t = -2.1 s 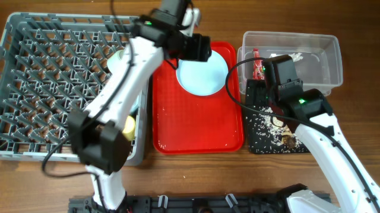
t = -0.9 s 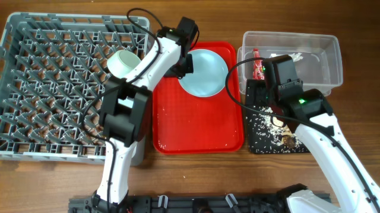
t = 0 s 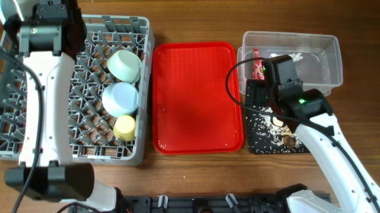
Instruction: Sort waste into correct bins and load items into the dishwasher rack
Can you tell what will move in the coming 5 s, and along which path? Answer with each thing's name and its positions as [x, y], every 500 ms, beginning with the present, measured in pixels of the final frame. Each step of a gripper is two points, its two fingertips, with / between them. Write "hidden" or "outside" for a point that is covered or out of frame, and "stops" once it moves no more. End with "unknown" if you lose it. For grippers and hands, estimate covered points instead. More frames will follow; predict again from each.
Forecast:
light blue plate: [18, 7] [40, 8] [58, 7] [67, 8] hidden hidden hidden [83, 42] [92, 39] [99, 41] [100, 41]
robot's left gripper: [6, 27]/[6, 27] [29, 19]/[29, 19] outside outside [42, 14]/[42, 14] [77, 21]/[82, 26] [110, 36]/[117, 39] [38, 25]/[38, 25] [77, 39]/[77, 39] [83, 32]/[94, 24] [81, 33]/[97, 29]

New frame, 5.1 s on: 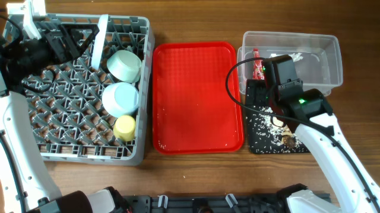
robot's left gripper: [81, 33]/[97, 29] [81, 33]/[97, 29] [81, 33]/[97, 29] [81, 34]/[97, 29] [81, 34]/[97, 29] [81, 34]/[97, 29] [81, 34]/[97, 29] [86, 96]/[124, 102] [100, 104]/[136, 114] [107, 111]/[138, 116] [98, 112]/[130, 113]
robot's right gripper: [252, 87]/[285, 88] [252, 87]/[285, 88] [253, 82]/[286, 84] [302, 89]/[335, 91] [274, 104]/[303, 104] [262, 111]/[293, 107] stops

